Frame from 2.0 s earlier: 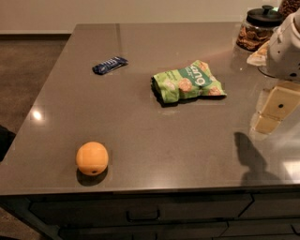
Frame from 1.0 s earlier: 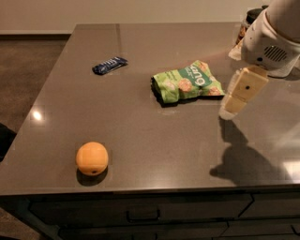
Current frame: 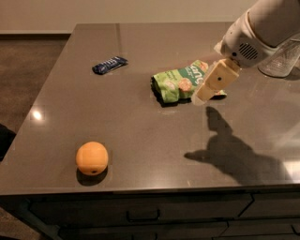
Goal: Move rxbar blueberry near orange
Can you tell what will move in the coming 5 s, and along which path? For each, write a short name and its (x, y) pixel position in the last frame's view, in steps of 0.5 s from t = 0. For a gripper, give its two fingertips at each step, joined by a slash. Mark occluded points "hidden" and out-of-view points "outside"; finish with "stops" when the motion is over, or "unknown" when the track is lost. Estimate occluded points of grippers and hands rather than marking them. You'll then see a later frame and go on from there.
robot gripper with tan fingers: (196, 102)/(215, 48) (184, 97)/(202, 45) (167, 90)/(185, 43) (146, 83)/(166, 42) (127, 79)/(149, 42) (116, 78)/(139, 45) (107, 75)/(131, 48) (105, 74)/(127, 50) (102, 73)/(124, 51) (98, 73)/(120, 53) (92, 73)/(115, 55)

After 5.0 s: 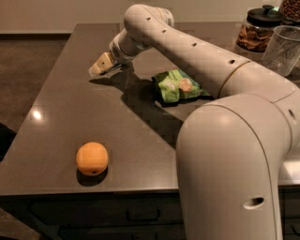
dark blue rxbar blueberry bar: (110, 66) (107, 66) (106, 65) (105, 65) (105, 65) (110, 67) (112, 71) (117, 81) (130, 92) (144, 102) (155, 112)
robot gripper with tan fingers: (92, 73)/(115, 55) (96, 71)/(109, 61) (102, 69)/(108, 62) (107, 67)/(111, 61) (113, 64)/(113, 60) (120, 64)/(120, 61) (124, 67)/(124, 64) (129, 75)/(130, 72) (142, 87)/(143, 83) (156, 98)/(158, 94) (169, 107)/(171, 103)

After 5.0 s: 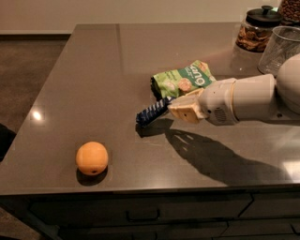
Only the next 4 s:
dark blue rxbar blueberry bar: (155, 112) (157, 117) (155, 121) (150, 125) (146, 128) (143, 137) (137, 146) (133, 152) (131, 156)
robot gripper with tan fingers: (169, 107)/(171, 103) (171, 112)/(172, 108) (169, 116)/(171, 112) (165, 120)/(167, 116) (162, 123)/(164, 119) (159, 132)/(161, 128) (153, 141)/(155, 136) (149, 147)/(151, 142) (146, 150)/(149, 145)

